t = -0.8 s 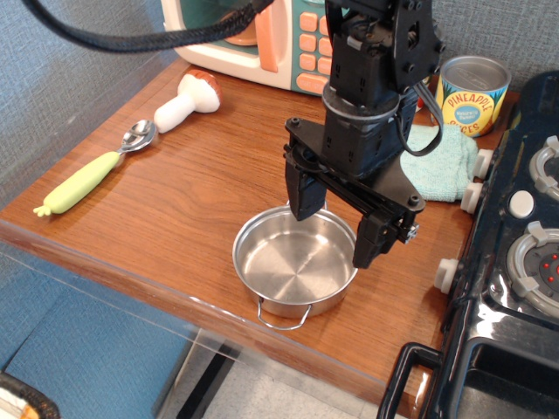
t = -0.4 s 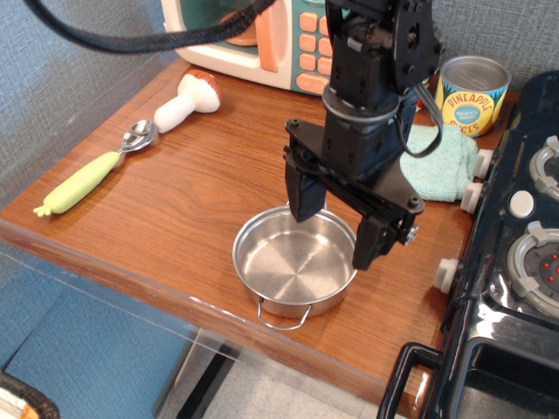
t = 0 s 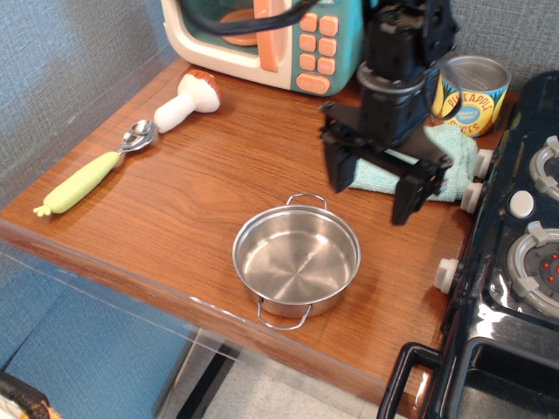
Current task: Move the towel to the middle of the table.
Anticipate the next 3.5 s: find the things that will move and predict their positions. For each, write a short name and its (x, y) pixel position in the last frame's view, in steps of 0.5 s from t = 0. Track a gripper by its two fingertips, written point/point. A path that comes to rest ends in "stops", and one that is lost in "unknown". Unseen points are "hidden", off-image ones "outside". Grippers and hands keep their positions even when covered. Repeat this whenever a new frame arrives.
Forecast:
light blue towel: (418, 159) (418, 159) (414, 159) (392, 161) (321, 158) (269, 152) (255, 152) (255, 152)
black robot gripper: (339, 190)/(399, 223) (361, 175)/(417, 198) (370, 166)/(424, 184) (348, 167)/(399, 187) (277, 162)/(322, 184) (225, 154)/(266, 177) (214, 140)/(259, 161) (218, 88)/(266, 107)

